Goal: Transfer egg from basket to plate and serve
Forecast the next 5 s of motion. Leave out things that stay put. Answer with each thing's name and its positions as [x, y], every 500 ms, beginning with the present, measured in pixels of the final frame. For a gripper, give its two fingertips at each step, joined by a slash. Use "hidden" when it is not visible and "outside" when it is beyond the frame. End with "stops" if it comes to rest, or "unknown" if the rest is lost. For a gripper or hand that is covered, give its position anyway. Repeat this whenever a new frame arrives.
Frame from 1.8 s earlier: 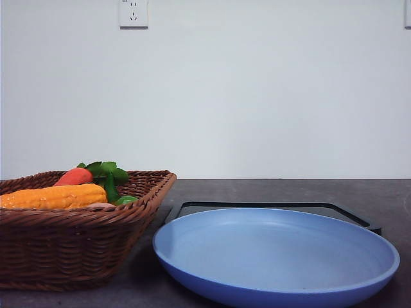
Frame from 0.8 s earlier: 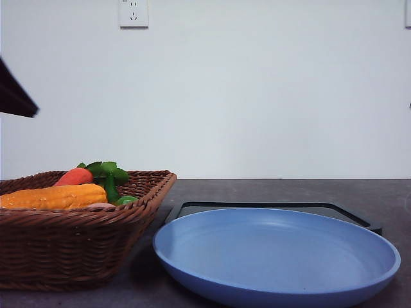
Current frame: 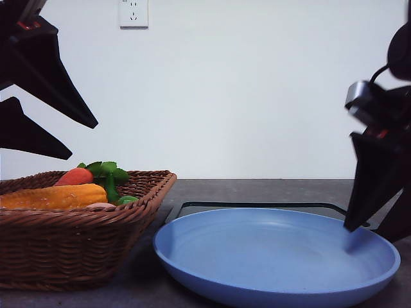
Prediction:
blue plate: [276, 257] [274, 257] [312, 243] [340, 215] [342, 217] [342, 217] [328, 200] [313, 184] [299, 169] [294, 176] [293, 184]
brown egg: [99, 223] [99, 223] [99, 223] [99, 223] [99, 223] [99, 223] [131, 177] [162, 131] [195, 92] [230, 146] [255, 158]
robot's left gripper: [93, 151]/[111, 128] [92, 154]/[113, 126] [94, 167]/[125, 133] [99, 224]/[134, 198] [111, 236]/[140, 215] [115, 234]/[136, 220] [116, 234]/[134, 221] [117, 200]/[134, 188] [212, 84]/[226, 63] [256, 142]/[286, 125] [246, 70]/[278, 38]
robot's right gripper: [341, 222]/[360, 234] [343, 243]/[343, 243] [384, 210]/[384, 210] [407, 183]/[407, 183] [409, 184]/[409, 184] [409, 184]/[409, 184] [409, 184]/[409, 184] [403, 181]/[403, 181] [370, 159]/[370, 159] [365, 162]/[365, 162] [375, 176]/[375, 176]

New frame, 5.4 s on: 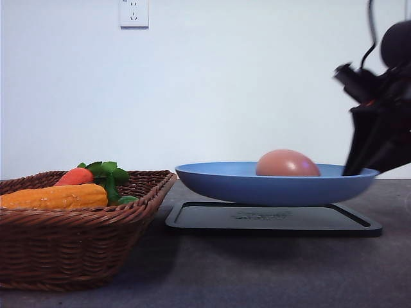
blue plate: [277, 183] [258, 198] [255, 205] stops
brown egg: [287, 171] [275, 195] [273, 204] stops
robot's left gripper: outside outside outside outside [54, 48]/[54, 48] outside outside outside outside outside outside
robot's right gripper: [341, 181]/[341, 181] [306, 206]/[306, 206] [305, 199]/[319, 208] [344, 127]/[344, 127] [346, 71]/[346, 71] [369, 78]/[369, 78] stops

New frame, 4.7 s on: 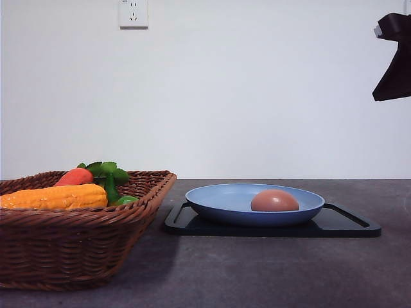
robot's right gripper: [369, 79]/[369, 79] [369, 79]/[369, 79] outside outside outside outside stops

